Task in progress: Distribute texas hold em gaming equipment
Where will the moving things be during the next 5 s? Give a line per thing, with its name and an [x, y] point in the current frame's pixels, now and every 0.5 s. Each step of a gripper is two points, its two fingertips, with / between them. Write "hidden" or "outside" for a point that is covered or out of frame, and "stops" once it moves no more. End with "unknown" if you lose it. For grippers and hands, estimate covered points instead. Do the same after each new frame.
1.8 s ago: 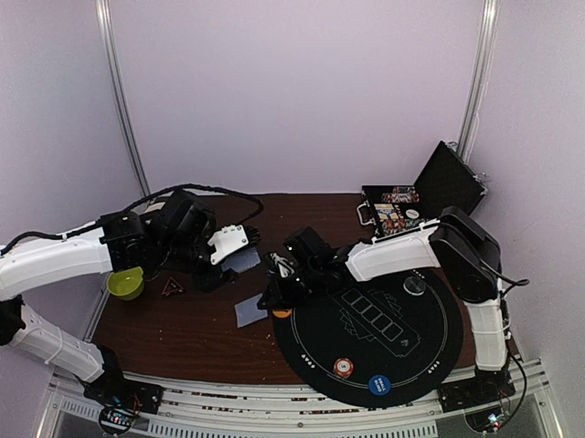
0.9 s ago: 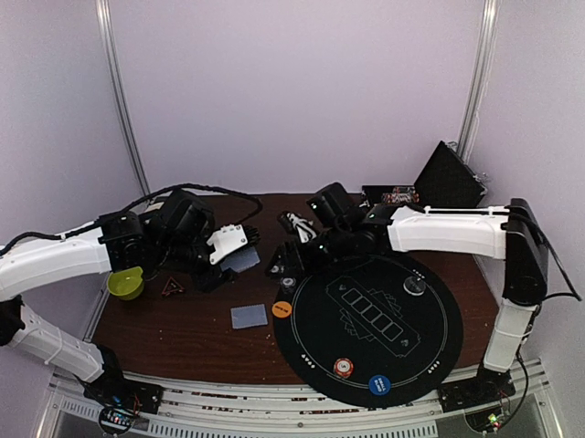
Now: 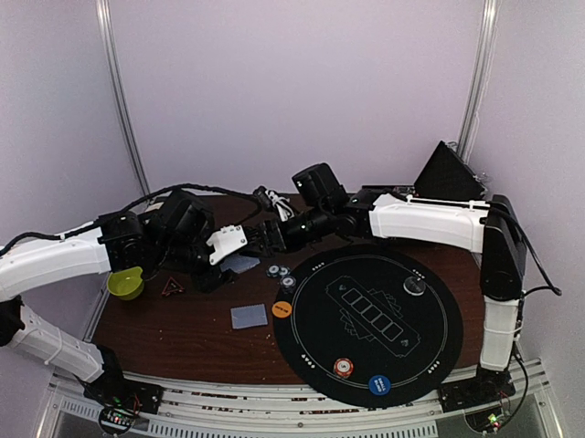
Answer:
blue-backed playing card: [241, 260] [248, 260] [264, 256] [320, 258] [386, 315] [396, 357] [404, 383] [410, 383] [410, 381] [401, 381] [368, 388]
right gripper: [244, 240]/[246, 252] [249, 251]/[250, 255] [270, 248]/[271, 251] [328, 251]/[329, 255] [393, 309]/[395, 311] [402, 350]/[404, 353] [411, 374]/[413, 377] [416, 374]/[418, 377] [416, 370]/[417, 373] [405, 370]/[407, 373] [372, 379]/[374, 381]

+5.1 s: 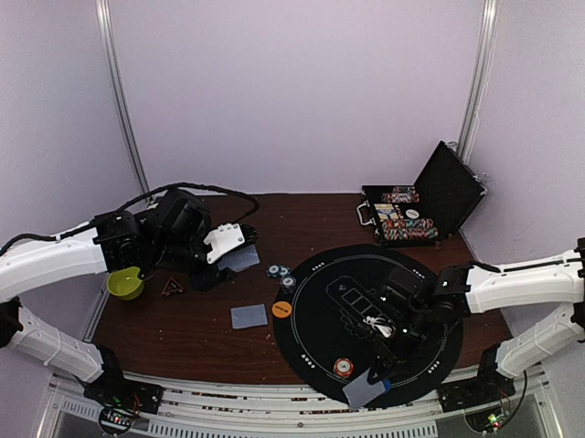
blue-backed playing card: [364, 389] [360, 389] [360, 392] [350, 393] stops
blue-backed playing card: hidden hidden hidden hidden hidden hidden hidden [239, 258] [244, 257] [253, 247] [248, 254]
right gripper: [368, 380]/[370, 382] [362, 380]/[364, 382] [363, 382]/[365, 385] [356, 383]/[358, 386] [355, 371]/[361, 379] [328, 328]/[334, 339] [278, 268]/[281, 279] [250, 250]/[252, 260] [247, 247]/[248, 252] [258, 240]/[259, 243] [251, 246]/[252, 249]

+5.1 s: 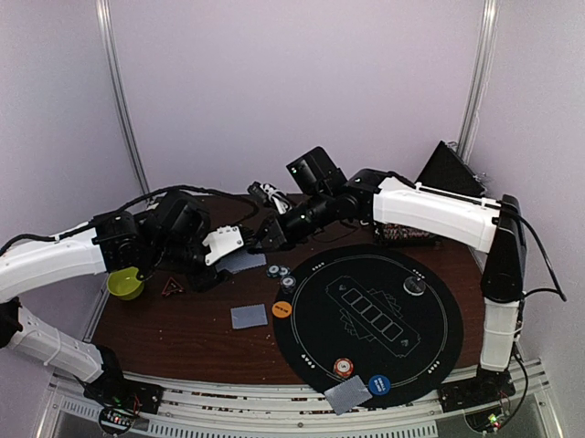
blue-backed playing card: [245, 257] [243, 256] [249, 252] [264, 234] [281, 222] [267, 260] [253, 299] [249, 313] [254, 310] [256, 302] [252, 304]
right gripper: [248, 248]/[249, 252] [241, 249]/[244, 260] [251, 252]/[252, 256] [270, 236]/[271, 238] [287, 224]/[288, 227] [273, 261]/[275, 264] [259, 298]/[261, 301] [253, 311]/[254, 314] [259, 307]/[261, 309] [260, 300]/[261, 302] [257, 303]/[258, 306]

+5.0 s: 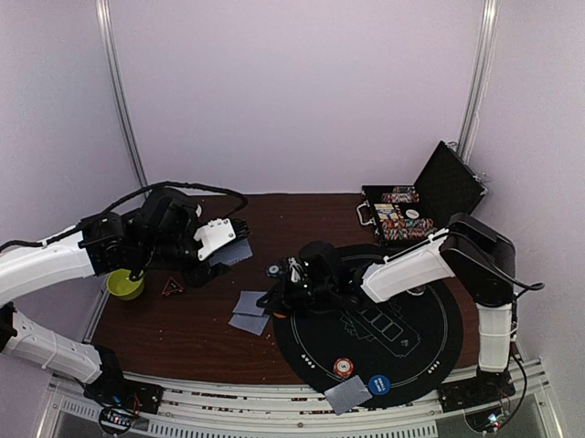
blue-backed playing card: [252, 304] [251, 314] [252, 319] stops
right gripper: [257, 303]/[258, 306] [257, 313]/[258, 316] [255, 309]/[257, 312] [255, 275]/[258, 281] [244, 227]/[246, 234] [239, 245]/[241, 250] [244, 245]/[245, 248] [244, 245]/[245, 247] [243, 244]/[244, 247] [247, 243]/[248, 245] [247, 241]/[248, 244]

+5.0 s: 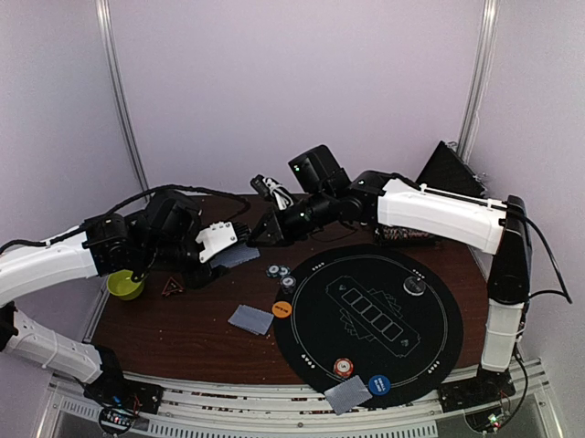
blue-backed playing card: [239, 252] [249, 234] [302, 294] [351, 371] [354, 386] [352, 390] [350, 392] stops
right gripper: [246, 243]/[247, 245] [259, 226]/[260, 229] [313, 283]/[314, 286] [361, 358]/[363, 361] [364, 377]/[365, 380] [362, 380]/[364, 383] [361, 382]/[363, 385] [361, 384]/[363, 387] [358, 383]/[363, 387] [357, 381]/[363, 386] [327, 320]/[332, 325]

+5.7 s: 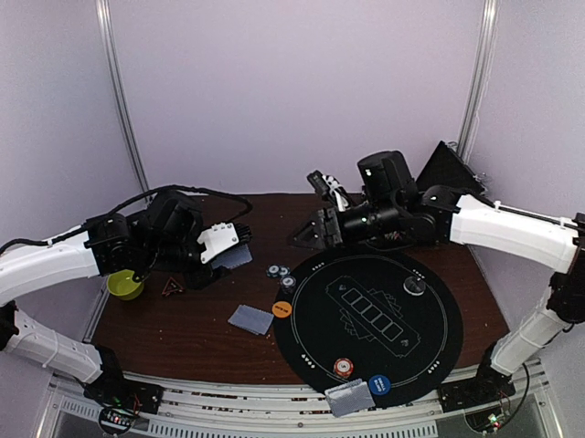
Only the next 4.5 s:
blue-backed playing card: hidden hidden [234, 255] [237, 253] [242, 250] [254, 227] [295, 202] [361, 231] [360, 270] [355, 288]
right gripper: [287, 239]/[292, 245] [251, 232]/[254, 239] [239, 242]/[241, 251] [242, 244]/[243, 249] [247, 241]/[248, 244] [262, 220]/[263, 223] [304, 197]/[305, 200] [362, 231]/[365, 233] [349, 274]/[352, 275] [341, 293]/[344, 296]

